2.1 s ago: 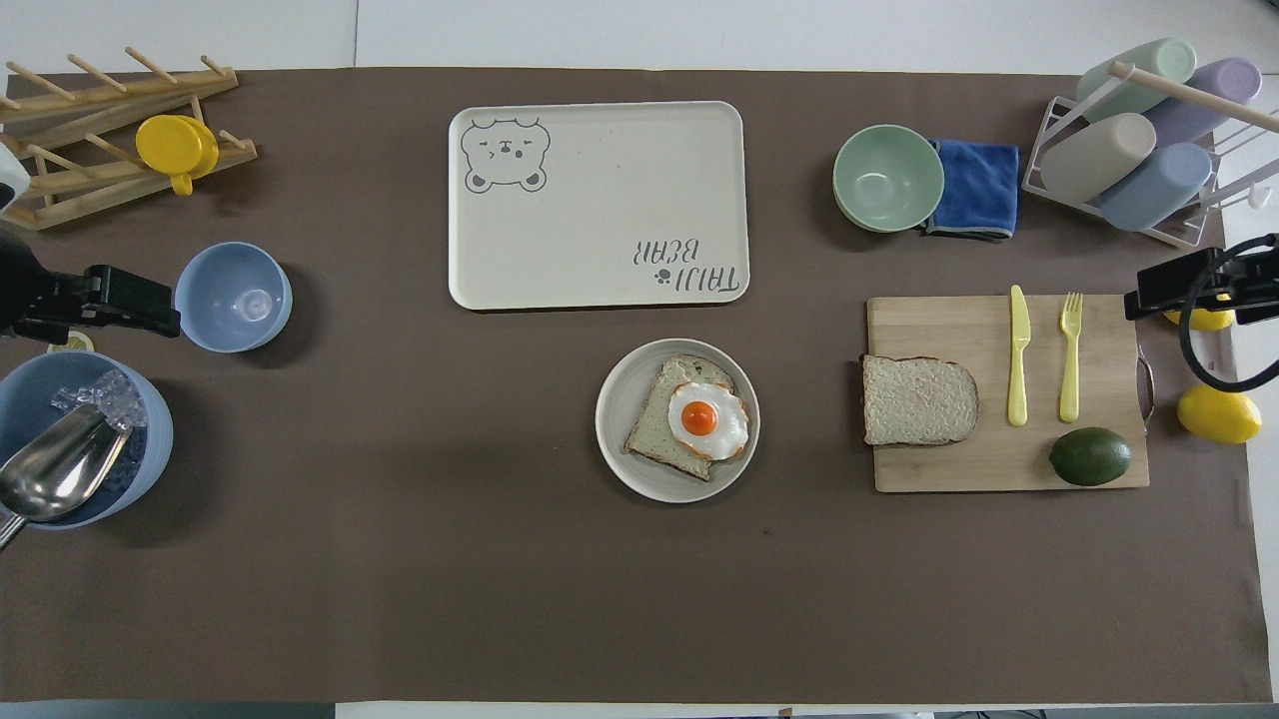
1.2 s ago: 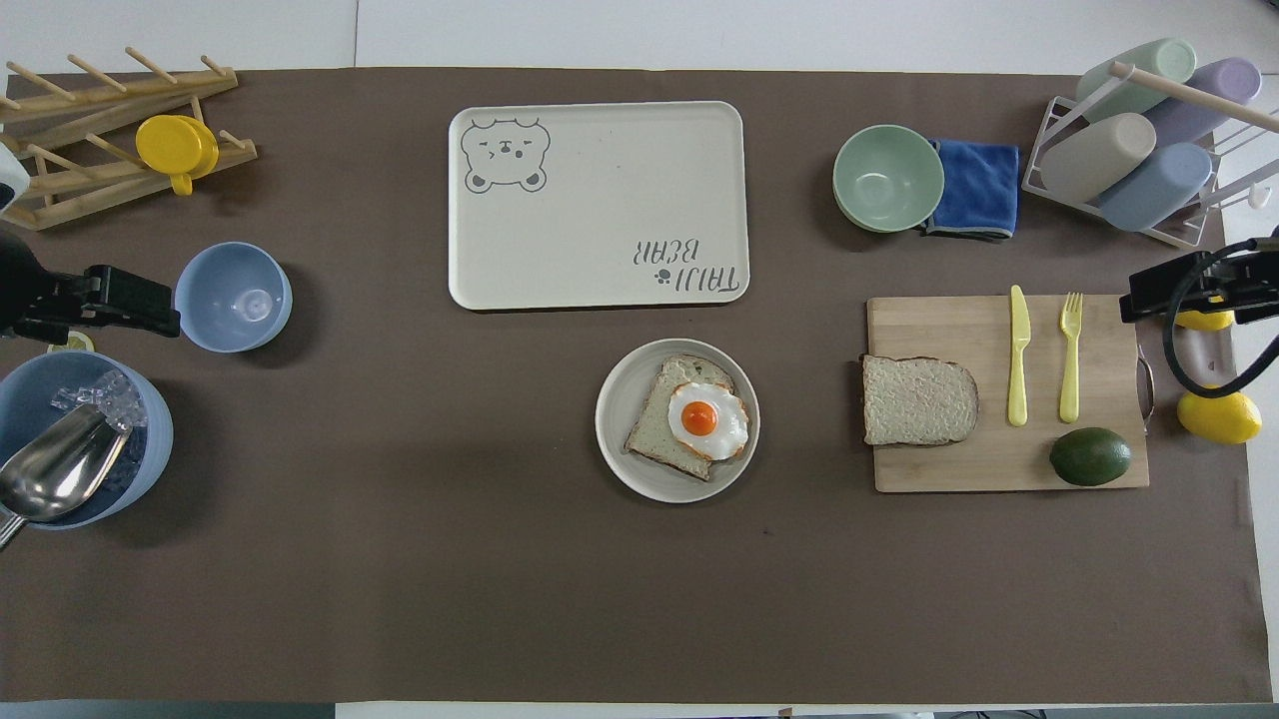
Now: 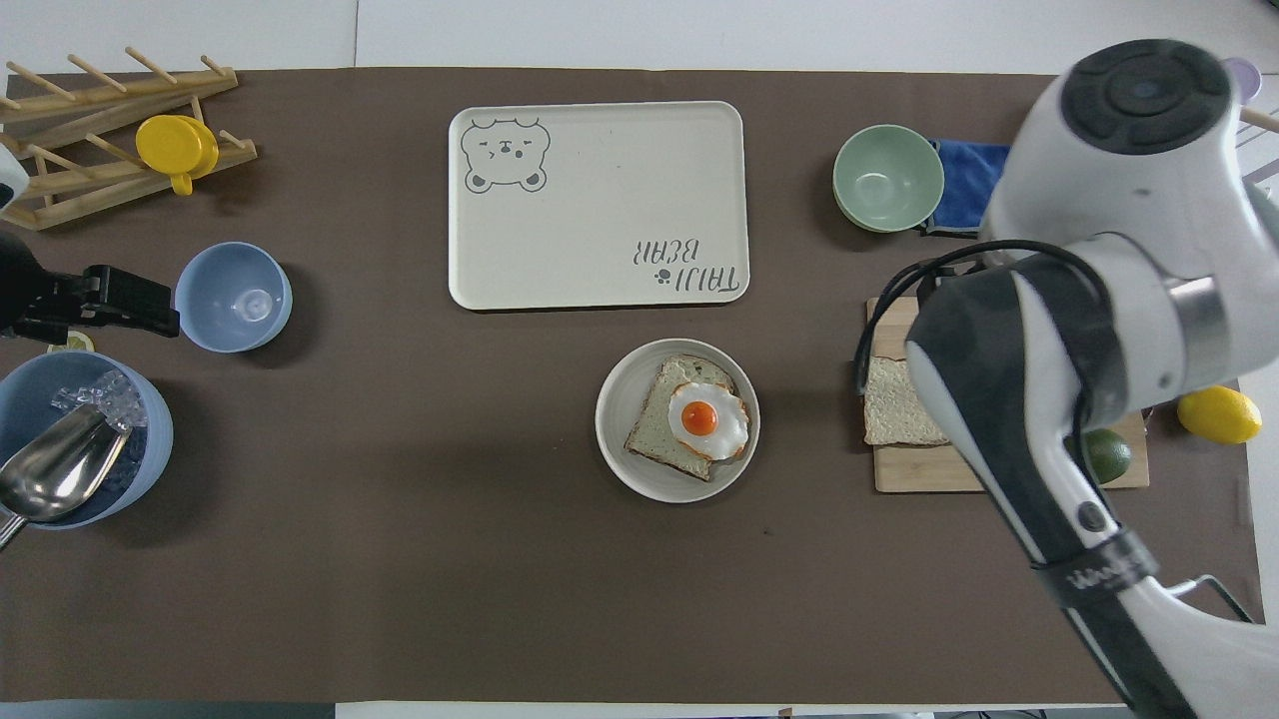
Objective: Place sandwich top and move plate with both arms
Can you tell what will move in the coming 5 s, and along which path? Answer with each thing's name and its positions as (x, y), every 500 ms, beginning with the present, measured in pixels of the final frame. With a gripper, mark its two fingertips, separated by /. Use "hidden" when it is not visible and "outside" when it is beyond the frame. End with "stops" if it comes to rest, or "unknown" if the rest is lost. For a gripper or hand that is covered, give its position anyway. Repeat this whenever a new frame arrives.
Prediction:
plain bread slice: (919, 399) (919, 399) (919, 399) (919, 399) (919, 399) (922, 400) (925, 400) (872, 404) (785, 412) (716, 423) (700, 413)
robot's left gripper: (165, 321)/(59, 330) (166, 322)/(60, 330) (167, 322)/(61, 330) (166, 322)/(60, 330) (165, 321)/(59, 330) (165, 321)/(59, 330) (163, 321)/(57, 330) (160, 321)/(54, 330) (133, 320)/(27, 333) (104, 333)/(1, 353) (104, 332)/(1, 351)
robot's right gripper: (1038, 300)/(939, 313) (878, 348)/(804, 359) (906, 361)/(834, 367) (907, 381)/(835, 385) (900, 391)/(854, 394) (895, 399)/(863, 401) (887, 393)/(878, 394) (836, 398)/(830, 398) (720, 411)/(714, 412) (680, 416)/(673, 417) (664, 412)/(642, 413)

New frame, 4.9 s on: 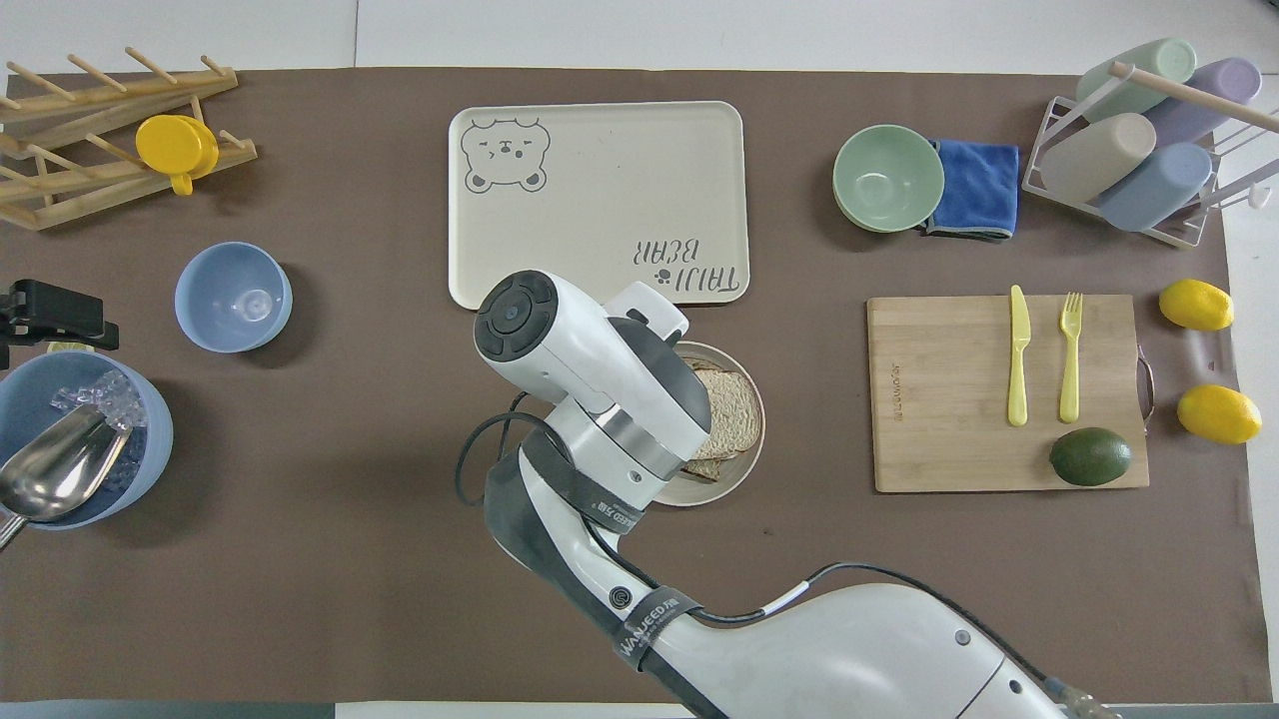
plain bread slice: (701, 413) (693, 411) (693, 411) (693, 411) (693, 411) (693, 411) (693, 411) (682, 410) (675, 387) (653, 352) (600, 252)
round white plate: (683, 423) (683, 423) (683, 423) (683, 423) (683, 423) (683, 423) (683, 423) (674, 416) (671, 409) (649, 378) (604, 282)
bread slice with egg topping: (685, 419) (685, 419) (685, 419) (685, 419) (685, 419) (685, 419) (685, 419) (678, 414) (674, 407) (653, 376) (608, 282)
fried egg: hidden (715, 421) (715, 421) (715, 421) (715, 421) (715, 421) (715, 421) (708, 414) (705, 399) (685, 364) (639, 264)
robot's left gripper: (103, 333)/outside (137, 326)/(38, 344) (269, 315)/(180, 328) (429, 310)/(353, 324) (545, 337)/(476, 344) (604, 379)/(538, 382) (619, 396)/(558, 400) (601, 402)/(592, 402) (594, 404)/(592, 404) (572, 382)/(569, 382) (515, 287)/(512, 288)
robot's right gripper: (663, 411)/(648, 412) (670, 407)/(620, 408) (856, 297)/(768, 293) (1143, 296)/(1033, 296) (1232, 350)/(1118, 351) (1260, 349)/(1150, 351) outside/(1192, 316) outside/(1185, 320) stops

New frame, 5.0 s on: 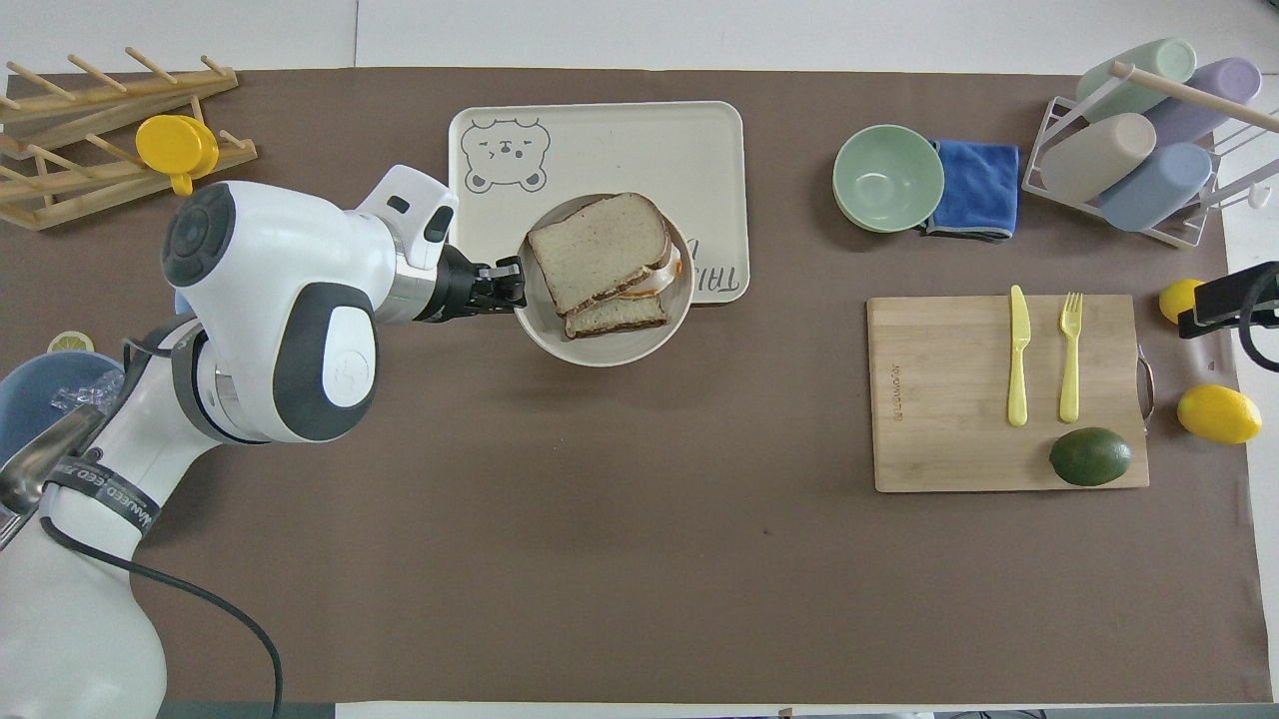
plain bread slice: (600, 252) (587, 175) (583, 158) (588, 166) stops
round white plate: (604, 282) (595, 202) (592, 182) (597, 190) stops
bread slice with egg topping: (608, 282) (601, 208) (598, 188) (603, 196) stops
fried egg: (639, 264) (627, 186) (620, 166) (623, 174) stops
robot's left gripper: (515, 287)/(512, 288) (518, 215)/(516, 216) (519, 205)/(516, 206) (528, 212)/(519, 217) (537, 210)/(482, 238) (447, 184)/(385, 221) (331, 199)/(250, 229) (173, 251)/(75, 276) (196, 314)/(92, 325) (199, 302)/(93, 311) (194, 344)/(86, 352)
robot's right gripper: outside/(1185, 325) outside/(1171, 327) (1256, 320)/(1143, 326) (1254, 308)/(1141, 313) (1246, 305)/(1135, 310) stops

